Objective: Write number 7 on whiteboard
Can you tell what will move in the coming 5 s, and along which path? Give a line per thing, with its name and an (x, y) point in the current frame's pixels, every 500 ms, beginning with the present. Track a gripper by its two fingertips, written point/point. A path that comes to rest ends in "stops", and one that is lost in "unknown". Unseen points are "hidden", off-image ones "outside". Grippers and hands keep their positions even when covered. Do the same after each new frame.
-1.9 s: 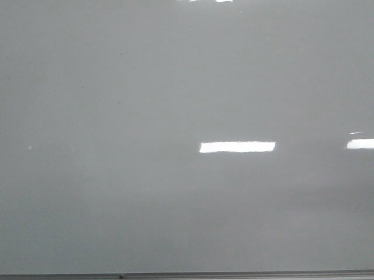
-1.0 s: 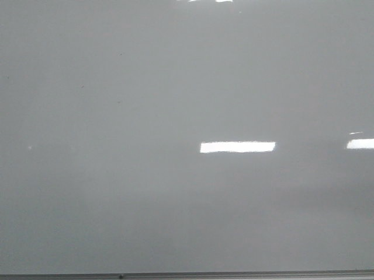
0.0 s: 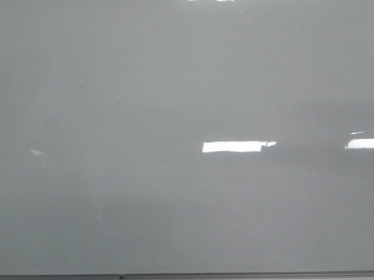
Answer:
black whiteboard marker with taped red piece: hidden hidden hidden hidden hidden hidden hidden (57, 55) (138, 23) (173, 9) (188, 4)
left gripper: outside outside outside outside outside outside outside (51, 90)/(47, 67) (128, 74)/(122, 48) (162, 70)/(154, 41) (164, 72)/(155, 42)
right gripper: outside outside outside outside outside outside outside outside (278, 41)/(234, 0) (258, 20)/(222, 0) (243, 3)/(213, 0)

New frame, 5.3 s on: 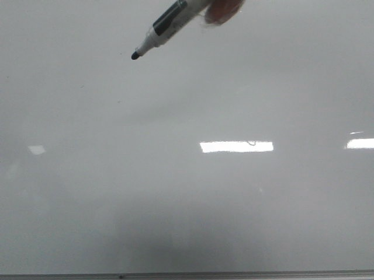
black whiteboard marker with taped red piece: (203, 0) (172, 0) (186, 21) (200, 42) (197, 77) (171, 134) (114, 42) (74, 40) (49, 58) (37, 85) hidden
left gripper: outside outside outside outside outside outside outside outside (34, 108)/(41, 73) (19, 133)/(26, 105) outside
right gripper: outside (203, 0)/(184, 0) (211, 20)/(195, 16) (218, 39)/(206, 32) (211, 75)/(201, 65) (183, 135)/(172, 125) (146, 41)/(120, 22) (121, 36)/(83, 9) (106, 45)/(58, 15) outside outside

